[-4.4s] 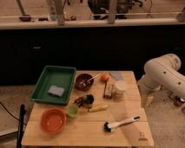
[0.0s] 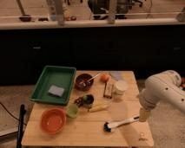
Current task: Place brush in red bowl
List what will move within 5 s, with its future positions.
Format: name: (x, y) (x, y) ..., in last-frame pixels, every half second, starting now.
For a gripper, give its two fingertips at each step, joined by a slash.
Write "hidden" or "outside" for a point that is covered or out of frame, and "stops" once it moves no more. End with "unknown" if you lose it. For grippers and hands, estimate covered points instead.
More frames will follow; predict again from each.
robot's right gripper: (141, 122)/(137, 100) (142, 123)/(138, 101) (139, 124)/(136, 102) (138, 126)/(134, 103) (136, 127)/(133, 105) (134, 127)/(132, 105) (132, 128)/(131, 107) (131, 130)/(130, 109) (130, 131)/(130, 110) (128, 133)/(130, 113) (127, 135)/(129, 116)

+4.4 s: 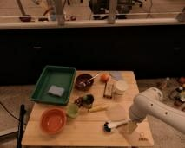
white dish brush with black bristles: (120, 124) (120, 124) (120, 124) (120, 124) (119, 123) (119, 122) (118, 122) (117, 121) (116, 121) (116, 120) (115, 120)
robot's right gripper: (129, 133)/(130, 113) (128, 136)/(130, 115) (127, 133)/(128, 119) (126, 137)/(128, 118) (121, 133)/(121, 113) (121, 134)/(119, 114) (126, 135)/(124, 115) (127, 134)/(125, 117) (126, 127)/(125, 121) (127, 127)/(126, 123) (126, 123)/(126, 121)

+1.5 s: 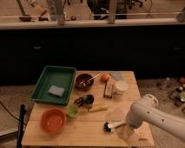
white dish brush with black bristles: (120, 124) (119, 123) (119, 122) (118, 122) (117, 121) (116, 121) (116, 120) (115, 120) (114, 119) (113, 119) (109, 119)
robot's right gripper: (126, 137)/(128, 118) (121, 133)/(121, 113) (121, 134)/(119, 114) (126, 135)/(124, 115) (127, 134)/(125, 117) (126, 127)/(125, 121) (127, 127)/(126, 123) (126, 123)/(126, 121) (124, 121)/(124, 119) (121, 119)/(121, 118) (115, 117)/(115, 116)

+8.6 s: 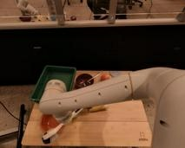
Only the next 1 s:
white dish brush with black bristles: (61, 126) (56, 125) (55, 124)
robot's right gripper: (66, 125)/(66, 123) (61, 125)/(60, 124) (60, 124)/(59, 123)

